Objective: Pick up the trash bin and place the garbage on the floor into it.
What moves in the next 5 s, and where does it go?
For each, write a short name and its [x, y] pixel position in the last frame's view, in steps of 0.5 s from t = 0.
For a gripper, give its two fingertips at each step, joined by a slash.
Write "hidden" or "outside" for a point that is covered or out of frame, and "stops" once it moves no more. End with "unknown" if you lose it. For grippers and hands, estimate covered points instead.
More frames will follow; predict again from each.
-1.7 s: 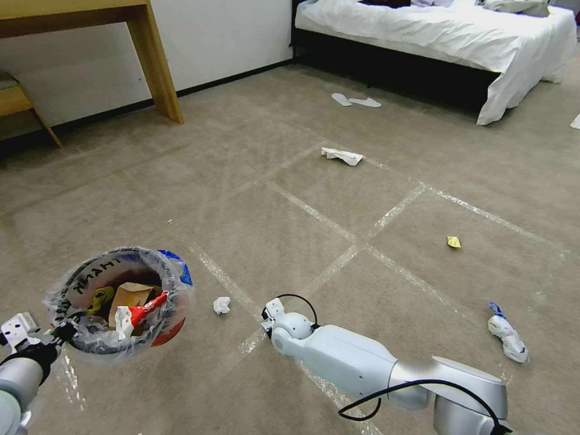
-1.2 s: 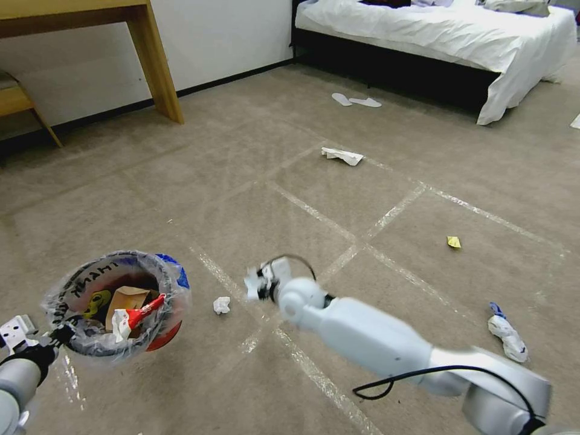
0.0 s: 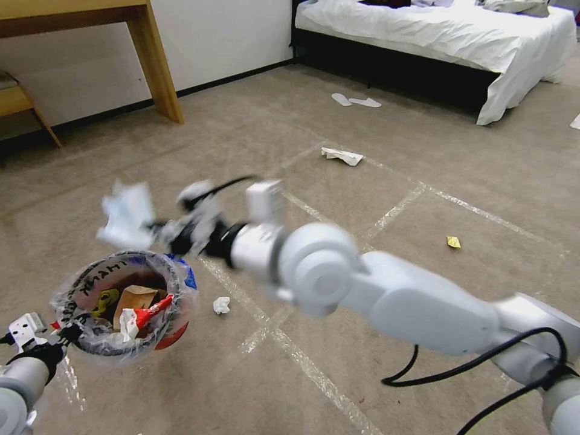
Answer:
red trash bin with plastic liner: [126, 305] [127, 302] [127, 301] [127, 300] [128, 300] [128, 301] [127, 301] [124, 300] [120, 300] [116, 301] [112, 302]
light blue face mask: [128, 217] [116, 282] [141, 281] [143, 286] [140, 292] [140, 292] [141, 293] [139, 292] [134, 292] [130, 293] [127, 293]
robot's left gripper: [84, 316]/[84, 316] [88, 313]/[88, 313] [86, 312]/[86, 312] [90, 311]/[90, 311] [89, 312]/[90, 311] [89, 312]/[89, 312] [90, 314]/[90, 314] [83, 311]/[84, 311] [77, 312]/[77, 311] [73, 313]/[73, 313] [70, 315]/[70, 315]
robot's right gripper: [168, 202]/[167, 202] [133, 282]/[133, 282] [156, 282]/[155, 282] [166, 279]/[166, 279] [153, 287]/[152, 287] [148, 288]/[140, 293] [166, 275]/[135, 295] [182, 192]/[129, 204] [291, 116]/[249, 110] [373, 113]/[332, 112] [400, 145]/[359, 144]

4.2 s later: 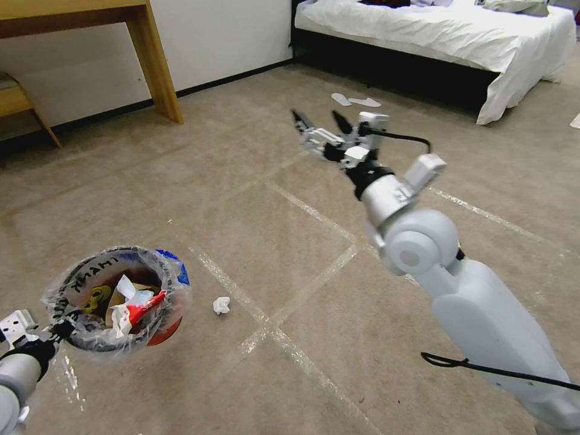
red trash bin with plastic liner: [119, 301] [115, 302] [111, 302] [108, 303] stops
light blue face mask: [132, 293] [129, 293] [126, 293] [123, 294] stops
long crumpled white paper: [343, 157] [343, 157] [343, 157] [343, 159] [345, 164] [345, 166] stops
robot's left gripper: [76, 312]/[77, 312] [71, 315]/[71, 314] [67, 315]/[68, 315] [65, 315]/[65, 315] stops
robot's right gripper: [333, 112]/[293, 109] [381, 133]/[341, 132] [408, 150]/[368, 149] [405, 160]/[366, 159] [399, 163]/[360, 162] [394, 164]/[356, 164] [394, 160]/[355, 159] [393, 159]/[354, 158] [388, 161]/[350, 161] [369, 161]/[331, 163] [365, 161]/[327, 163]

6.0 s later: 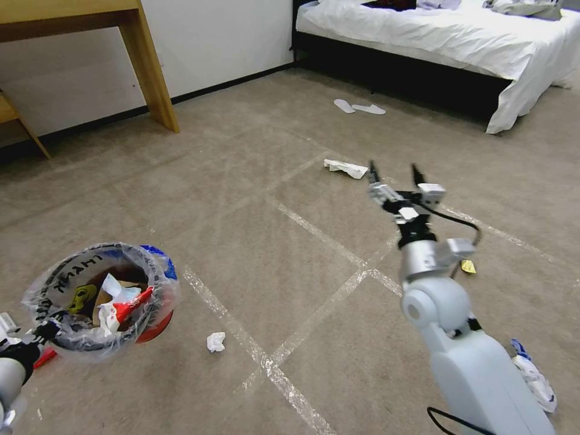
long crumpled white paper: [346, 169] [347, 169] [348, 171] [349, 174] [352, 181] [354, 188] [357, 195] [359, 206] [362, 218] [364, 226] [364, 227]
robot's right gripper: [415, 166]/[374, 162] [463, 180]/[415, 175] [457, 184]/[410, 179] [454, 185]/[407, 181] [447, 184]/[401, 181] [448, 188]/[403, 184] [447, 190]/[402, 186] [446, 189]/[400, 186] [442, 191]/[397, 188] [437, 191]/[393, 188] [433, 191]/[390, 188]

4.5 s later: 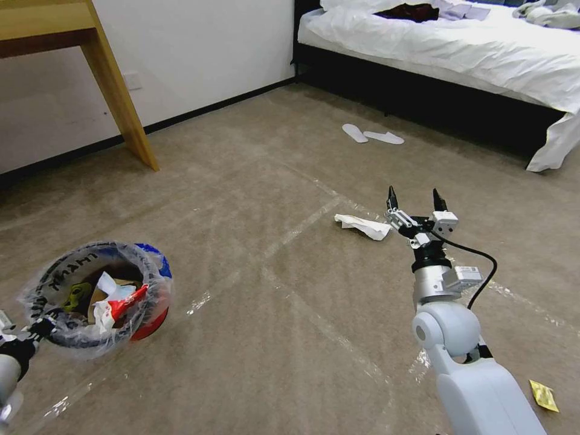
long crumpled white paper: [364, 227] [364, 227] [367, 236] [374, 261] [380, 285] [384, 298] [386, 303] [388, 309] stops
robot's right gripper: [437, 191]/[393, 188] [433, 191]/[390, 188] [431, 189]/[388, 186] [432, 189]/[389, 187] [429, 190]/[387, 187] [428, 191]/[385, 189] [426, 192]/[383, 190] [443, 235]/[407, 218] [451, 279]/[413, 264] [448, 295]/[413, 307] [418, 298]/[392, 317]

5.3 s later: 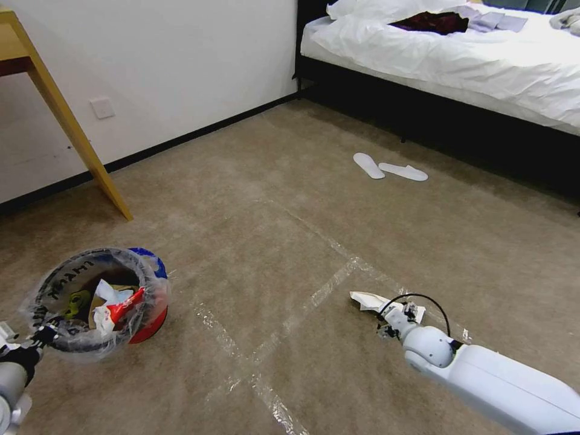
red trash bin with plastic liner: [98, 302] [96, 306] [97, 308] [98, 309] [98, 309] [98, 309] [100, 308] [105, 307] [111, 306] stops
light blue face mask: [112, 295] [109, 298] [111, 301] [111, 301] [111, 301] [111, 301] [113, 300] [119, 299] [125, 298] [129, 298] [129, 296]
long crumpled white paper: [389, 310] [389, 310] [389, 310] [388, 309] [388, 308] [387, 306] [370, 277] [304, 198] [184, 176] [77, 192] [74, 250]
robot's left gripper: [58, 319]/[58, 319] [55, 322]/[55, 322] [57, 326]/[57, 326] [57, 325]/[57, 325] [56, 326]/[56, 326] [57, 327]/[57, 327] [59, 325]/[59, 325] [63, 323]/[63, 323] [72, 322]/[72, 322] [74, 319]/[74, 319] [75, 317]/[75, 317]
robot's right gripper: [405, 302]/[381, 322] [389, 302]/[367, 322] [390, 296]/[369, 314] [391, 293]/[369, 312] [389, 294]/[371, 309] [381, 299]/[376, 304] [376, 289]/[376, 289] [318, 205]/[318, 205] [164, 131]/[164, 131] [77, 190]/[76, 190] [89, 252]/[89, 252]

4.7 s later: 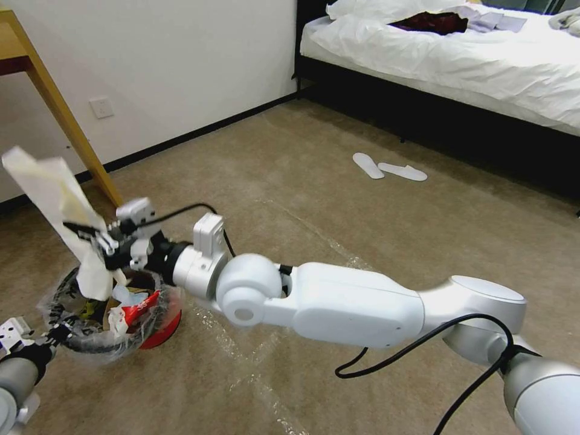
long crumpled white paper: [65, 222] [80, 269] [85, 282] [90, 278] [89, 274] [84, 271] [78, 269] stops
robot's left gripper: [73, 318]/[74, 318] [75, 317]/[75, 317] [78, 318]/[78, 317] [78, 318]/[78, 318] [78, 320]/[78, 319] [73, 320]/[73, 320] [63, 315]/[63, 315] stops
robot's right gripper: [74, 227]/[74, 227] [85, 262]/[84, 262] [84, 274]/[84, 274] [107, 267]/[94, 279] [120, 254]/[83, 287] [151, 197]/[106, 223] [386, 92]/[345, 88] [503, 160]/[448, 156] [477, 214]/[428, 207] [469, 218]/[422, 211] [456, 220]/[412, 213]

